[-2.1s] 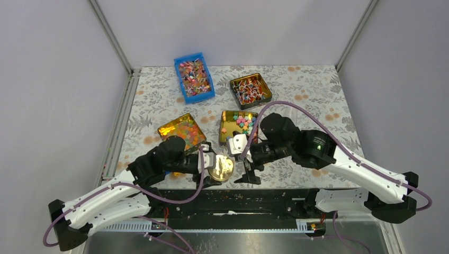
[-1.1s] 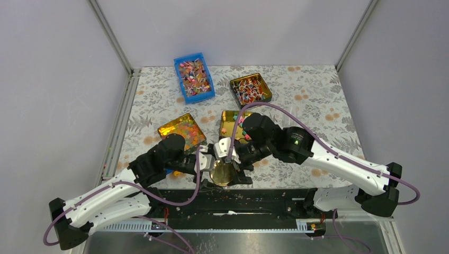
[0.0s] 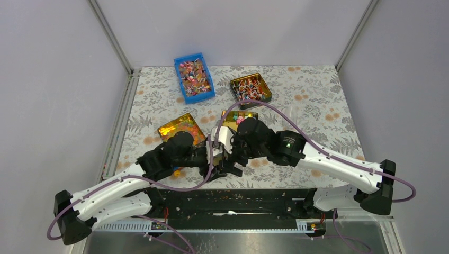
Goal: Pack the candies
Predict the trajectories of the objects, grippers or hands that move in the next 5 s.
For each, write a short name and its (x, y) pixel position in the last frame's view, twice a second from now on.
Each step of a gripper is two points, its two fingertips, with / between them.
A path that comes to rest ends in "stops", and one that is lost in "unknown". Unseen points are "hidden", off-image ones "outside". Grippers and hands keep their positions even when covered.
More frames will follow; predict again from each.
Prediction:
candy jar with gold lid: (219, 161) (219, 160) (219, 162) (218, 166) (219, 170) (219, 173) (220, 170) (218, 161) (217, 158) (216, 167) (217, 174)
robot's left gripper: (224, 154)/(228, 173) (223, 152)/(227, 172) (219, 152)/(222, 173) (220, 163)/(219, 185) (224, 168)/(220, 190) (225, 168)/(221, 189) (224, 163)/(223, 185) (222, 155)/(226, 174) (220, 151)/(225, 171) (219, 160)/(220, 181) (222, 167)/(220, 189)
robot's right gripper: (222, 170)/(225, 148) (221, 169)/(226, 146) (229, 175)/(232, 150) (236, 179)/(231, 152) (228, 183)/(220, 158) (225, 182)/(218, 160) (224, 179)/(221, 156) (219, 169)/(223, 148) (220, 171)/(226, 147) (234, 175)/(233, 149) (224, 178)/(217, 154)

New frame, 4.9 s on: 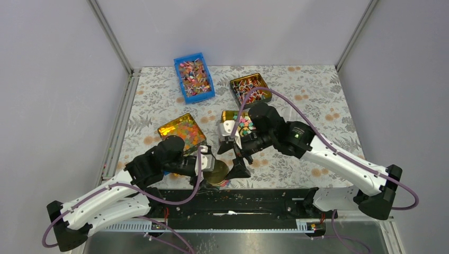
candy jar with gold lid: (217, 174) (218, 173) (219, 173) (220, 167) (219, 161) (218, 162) (219, 168) (220, 171) (221, 171) (221, 171) (220, 162)
robot's left gripper: (222, 167)/(220, 188) (223, 166)/(220, 188) (223, 167)/(220, 189) (222, 162)/(223, 182) (222, 156)/(226, 175) (222, 153)/(225, 174) (223, 162)/(222, 184) (225, 164)/(223, 185) (225, 164)/(224, 185) (224, 165)/(223, 186) (222, 158)/(226, 177)
robot's right gripper: (224, 178)/(218, 154) (224, 182)/(217, 159) (222, 182)/(217, 161) (220, 177)/(221, 156) (219, 172)/(224, 149) (228, 174)/(230, 149) (228, 174)/(223, 149) (223, 176)/(217, 153) (224, 177)/(218, 157) (221, 179)/(219, 159) (218, 171)/(223, 152)

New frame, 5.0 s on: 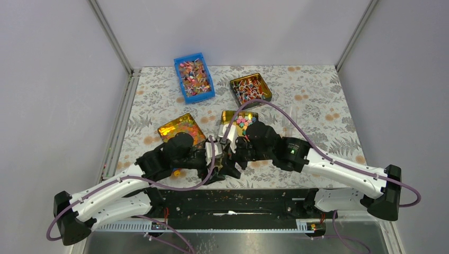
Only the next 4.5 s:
candy jar with gold lid: (220, 161) (221, 159) (228, 163) (234, 165) (234, 165) (234, 168) stops
robot's left gripper: (222, 158)/(226, 177) (223, 155)/(227, 174) (226, 162)/(230, 179) (230, 164)/(235, 179) (232, 159)/(238, 177) (225, 153)/(231, 173) (191, 127)/(204, 136) (157, 121)/(176, 122) stops
robot's right gripper: (218, 171)/(223, 151) (221, 170)/(228, 147) (237, 170)/(245, 149) (247, 171)/(258, 151) (247, 171)/(258, 152) (244, 166)/(254, 149) (261, 138)/(277, 131) (283, 137)/(302, 136) (286, 127)/(305, 125) (290, 123)/(308, 123)

